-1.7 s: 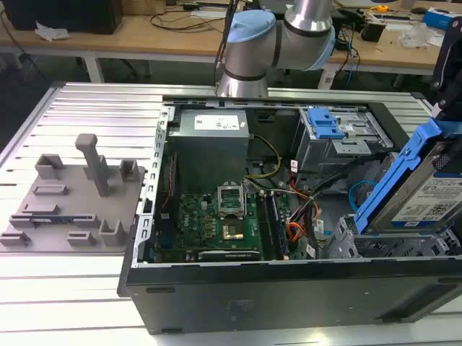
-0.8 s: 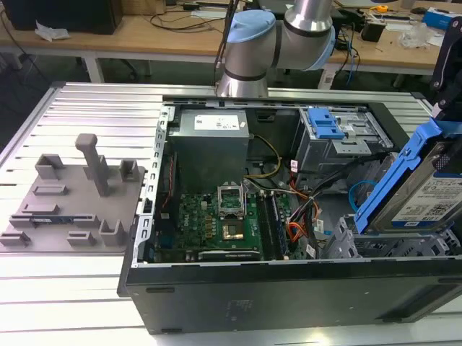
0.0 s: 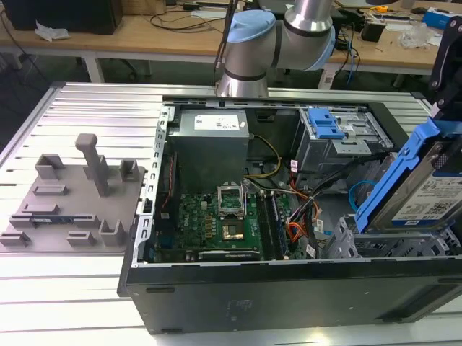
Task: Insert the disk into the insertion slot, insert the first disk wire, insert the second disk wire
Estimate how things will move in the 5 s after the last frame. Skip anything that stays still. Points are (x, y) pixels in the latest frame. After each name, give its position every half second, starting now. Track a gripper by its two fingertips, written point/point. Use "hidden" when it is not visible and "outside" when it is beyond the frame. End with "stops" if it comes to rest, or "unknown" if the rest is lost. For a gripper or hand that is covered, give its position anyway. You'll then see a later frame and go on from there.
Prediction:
hard disk in blue caddy: (433, 180) (432, 179) (432, 178) (432, 177) (433, 176) (433, 175) (433, 175) (432, 173) (429, 169) stops
gripper: (431, 145)/(447, 166) (430, 145)/(447, 166) (428, 142)/(444, 163) (429, 142)/(444, 163) (429, 142)/(444, 163) (431, 142)/(447, 163) (431, 142)/(447, 163) (429, 140)/(444, 160) (426, 136)/(440, 156) stops

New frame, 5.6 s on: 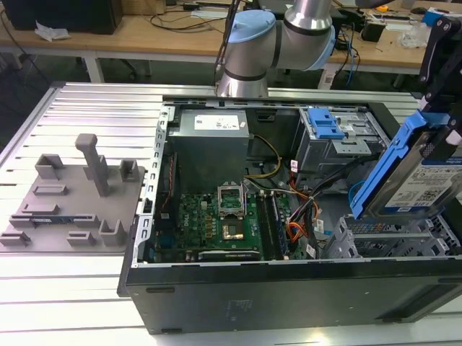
hard disk in blue caddy: (424, 169) (424, 170) (423, 171) (422, 173) (421, 174) (421, 174) (420, 176) (419, 177) (417, 180) (416, 182) (415, 184)
gripper: (420, 136)/(434, 155) (418, 139)/(432, 158) (418, 140)/(432, 158) (416, 141)/(431, 159) (416, 142)/(430, 161) (416, 143)/(430, 162) (415, 144)/(429, 163) (414, 146)/(428, 165) (413, 148)/(427, 166) (412, 149)/(426, 168) (412, 151)/(425, 170)

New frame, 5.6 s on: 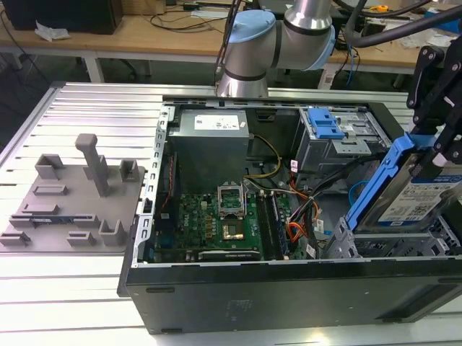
hard disk in blue caddy: (413, 187) (410, 190) (408, 193) (402, 201) (390, 218) (378, 235) (368, 249) stops
gripper: (410, 156)/(423, 174) (408, 159)/(421, 177) (406, 162)/(418, 181) (402, 168)/(414, 186) (398, 173)/(410, 191) (394, 179)/(405, 197) (391, 171)/(411, 203) (391, 169)/(412, 205) (390, 169)/(412, 205) (390, 169)/(412, 205) (388, 166)/(410, 199)

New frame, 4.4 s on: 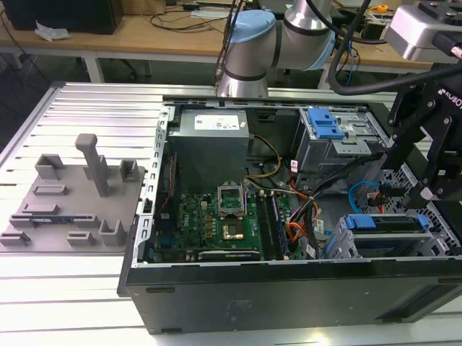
gripper: (390, 169)/(412, 205) (388, 167)/(411, 200) (385, 163)/(409, 193) (383, 159)/(407, 185) (379, 154)/(402, 179) (374, 149)/(396, 172) (369, 141)/(389, 162) (375, 139)/(395, 160) (390, 140)/(413, 161) (392, 144)/(416, 165) (392, 144)/(416, 165)

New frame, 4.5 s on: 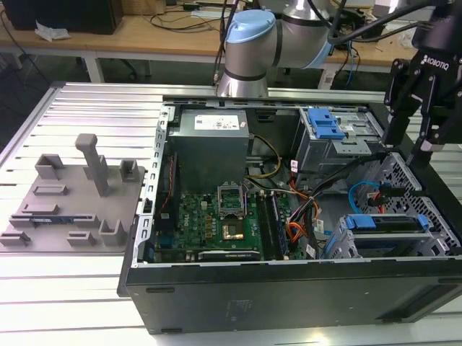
gripper: (392, 144)/(416, 165) (392, 144)/(416, 165) (395, 145)/(418, 166) (392, 152)/(413, 173) (391, 157)/(411, 179) (396, 164)/(419, 184) (403, 168)/(427, 187) (398, 173)/(420, 193) (399, 178)/(420, 196) (399, 180)/(416, 193) (395, 180)/(412, 191)

